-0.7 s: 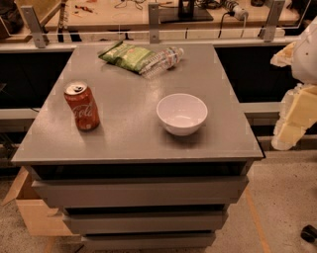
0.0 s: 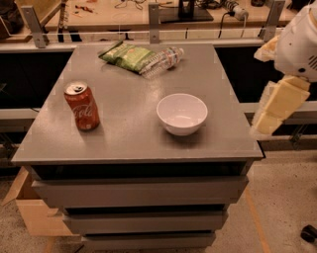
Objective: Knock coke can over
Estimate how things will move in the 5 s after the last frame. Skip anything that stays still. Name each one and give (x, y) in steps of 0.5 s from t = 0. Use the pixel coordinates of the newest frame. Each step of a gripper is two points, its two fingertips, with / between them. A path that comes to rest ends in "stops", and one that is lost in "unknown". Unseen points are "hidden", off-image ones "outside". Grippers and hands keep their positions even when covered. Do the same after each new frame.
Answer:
robot gripper: (258, 133)/(257, 55) (227, 122)/(233, 47) (195, 111)/(210, 40) (182, 112)/(199, 44) (152, 111)/(168, 50) (123, 106)/(145, 51) (103, 103)/(127, 54) (90, 104)/(115, 58) (85, 111)/(110, 65) (78, 118)/(104, 69) (72, 120)/(99, 71)

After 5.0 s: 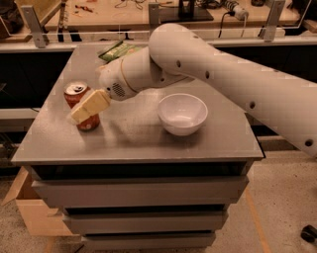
red coke can: (82, 106) (82, 106) (87, 103) (95, 98) (102, 92) (107, 96) (112, 100) (109, 104) (106, 106) stops
robot gripper: (72, 120)/(99, 71) (69, 112)/(86, 82) (74, 107)/(86, 83) (82, 103)/(92, 81) (91, 98)/(97, 78) (97, 104)/(101, 85) (104, 110)/(105, 91) (101, 117)/(102, 96) (99, 120)/(100, 98) stops

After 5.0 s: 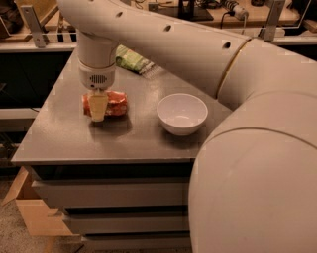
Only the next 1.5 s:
red coke can: (105, 104) (103, 108) (102, 110) (102, 112)
robot gripper: (98, 120)/(99, 97) (100, 126)/(100, 91) (112, 119)/(112, 79) (124, 110)/(123, 69)

